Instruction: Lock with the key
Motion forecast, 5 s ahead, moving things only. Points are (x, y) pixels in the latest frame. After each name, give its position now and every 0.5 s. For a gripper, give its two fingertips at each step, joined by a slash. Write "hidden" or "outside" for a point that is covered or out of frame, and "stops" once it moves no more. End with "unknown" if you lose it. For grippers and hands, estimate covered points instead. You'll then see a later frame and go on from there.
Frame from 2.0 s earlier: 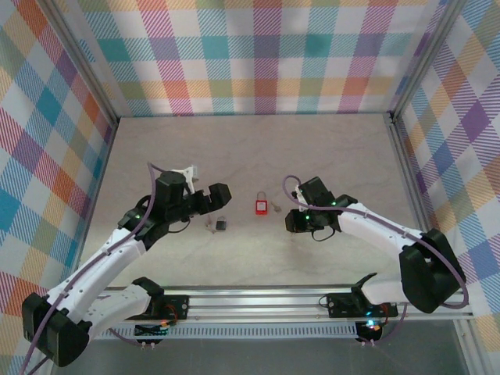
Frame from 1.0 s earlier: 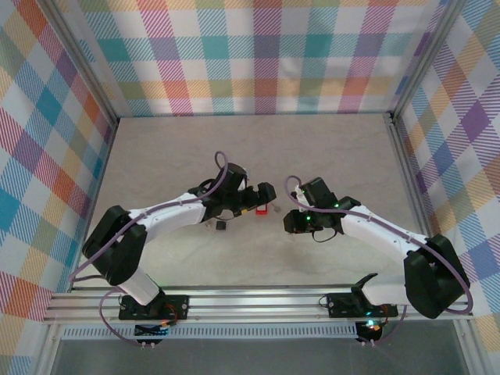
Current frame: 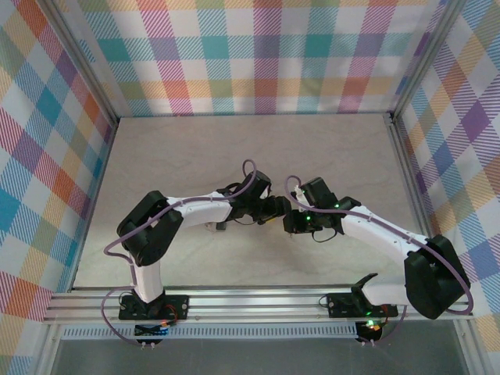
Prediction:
silver keys on ring: (291, 233) (291, 233) (291, 233) (291, 233) (291, 233) (291, 233) (290, 233) (287, 229) (284, 225) hidden hidden
robot's left gripper: (277, 217)/(290, 212) (283, 218)/(292, 214) (288, 218)/(294, 215) (291, 217)/(294, 216) (294, 216)/(294, 216) (294, 216)/(294, 216) (289, 213)/(290, 213) (284, 201)/(284, 201) (285, 199)/(285, 199) (282, 205)/(282, 205) (282, 205)/(282, 205)
robot's right gripper: (285, 226)/(291, 225) (285, 226)/(291, 226) (285, 226)/(291, 226) (285, 226)/(290, 226) (285, 227)/(290, 226) (285, 227)/(292, 226) (285, 222)/(297, 221) (284, 220)/(301, 217) (281, 219)/(293, 217) (275, 218)/(286, 215) (274, 216)/(283, 213)

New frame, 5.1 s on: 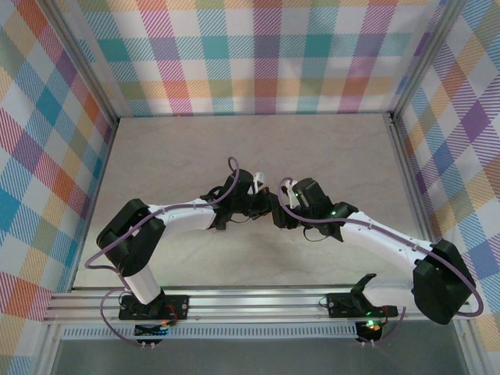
brass padlock: hidden hidden hidden hidden hidden (269, 222) (263, 225) (262, 223) (261, 218) (260, 214) (259, 213)
silver keys on ring: hidden hidden hidden hidden (278, 230) (273, 233) (269, 236) (268, 234) (267, 230) (265, 225) (265, 223)
robot's left gripper: (282, 205)/(282, 205) (282, 203)/(283, 203) (281, 205)/(281, 204) (280, 205)/(281, 205) (274, 195)/(280, 192) (263, 191)/(270, 187) (268, 185)/(269, 183) (268, 192)/(268, 190) (267, 198)/(266, 196) stops
robot's right gripper: (274, 216)/(283, 214) (273, 216)/(280, 214) (275, 216)/(280, 215) (276, 216)/(277, 215) (276, 216)/(277, 215) (268, 222)/(268, 221) (264, 227)/(264, 226) (262, 223)/(263, 223) (260, 218)/(260, 217) (260, 214)/(260, 214) (261, 213)/(261, 212)

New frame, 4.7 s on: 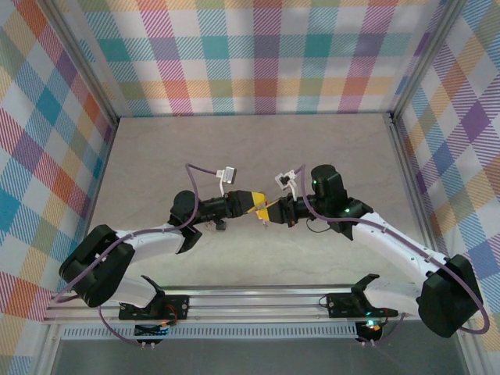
robot's left gripper: (265, 198)/(264, 197) (265, 199)/(264, 199) (258, 203)/(259, 204) (258, 205)/(259, 206) (254, 204)/(256, 206) stops

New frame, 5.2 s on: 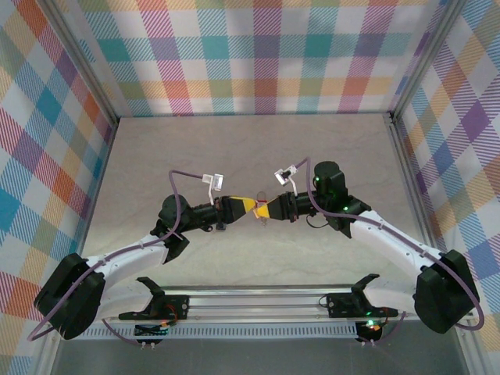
brass padlock: (257, 211) (257, 208) (257, 205) (256, 201) (256, 200) (256, 200) (257, 200) (259, 209) (261, 213) (260, 208) (260, 202)
silver keys on ring: (263, 221) (264, 219) (264, 215) (263, 210) (263, 208) (264, 208) (264, 209) (268, 220) (269, 225) (267, 217) (267, 210)
robot's right gripper: (260, 210)/(260, 210) (260, 207)/(260, 207) (259, 202)/(259, 202) (258, 198)/(258, 198) (260, 197)/(260, 197) (260, 196)/(260, 196) (260, 197)/(260, 197) (260, 196)/(259, 196) (261, 184)/(263, 181) (270, 181)/(282, 177) (294, 193)/(311, 191)

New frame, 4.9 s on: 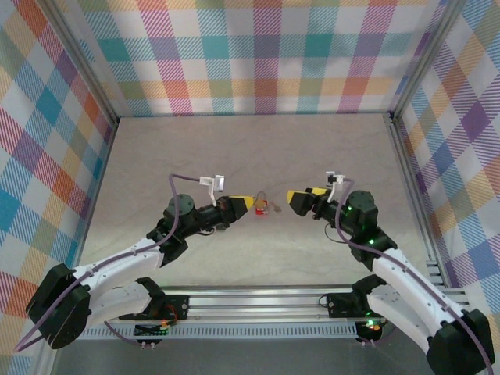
brass padlock: (259, 203) (265, 198) (270, 194) (276, 189) stops
silver keys on ring: (266, 211) (271, 206) (277, 202) (283, 197) stops
robot's left gripper: (252, 199)/(252, 199) (258, 193)/(259, 193) (268, 188)/(268, 188) stops
robot's right gripper: (290, 192)/(306, 190) (300, 197)/(317, 196) (290, 199)/(299, 199) (286, 194)/(291, 194) (281, 193)/(284, 192) (281, 193)/(283, 192) (283, 191)/(284, 190) (282, 193)/(282, 193) stops

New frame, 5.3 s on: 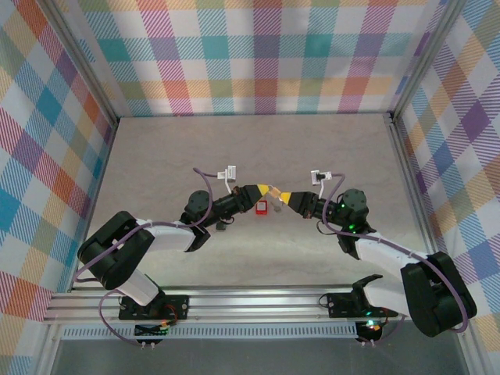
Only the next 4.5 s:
brass padlock: (273, 191) (267, 184) (269, 185) (291, 187) (300, 203) (300, 210) stops
silver keys on ring: (281, 200) (280, 207) (291, 200) (315, 203) (319, 208) (319, 209) (318, 209) (318, 210) (315, 213) (311, 206)
robot's left gripper: (267, 187)/(267, 187) (260, 181)/(260, 181) (263, 181)/(263, 181) (287, 184)/(287, 184) (299, 201)/(299, 201) (299, 206)/(299, 206) (300, 205)/(300, 205) (293, 206)/(299, 206) (287, 181)/(303, 182) (257, 178)/(283, 181)
robot's right gripper: (282, 195)/(282, 195) (283, 204)/(283, 204) (294, 198)/(294, 198) (317, 200)/(317, 200) (321, 207)/(321, 207) (322, 208)/(322, 208) (321, 209)/(321, 209) (320, 209)/(320, 209) (316, 211)/(316, 211) (313, 204)/(313, 204)

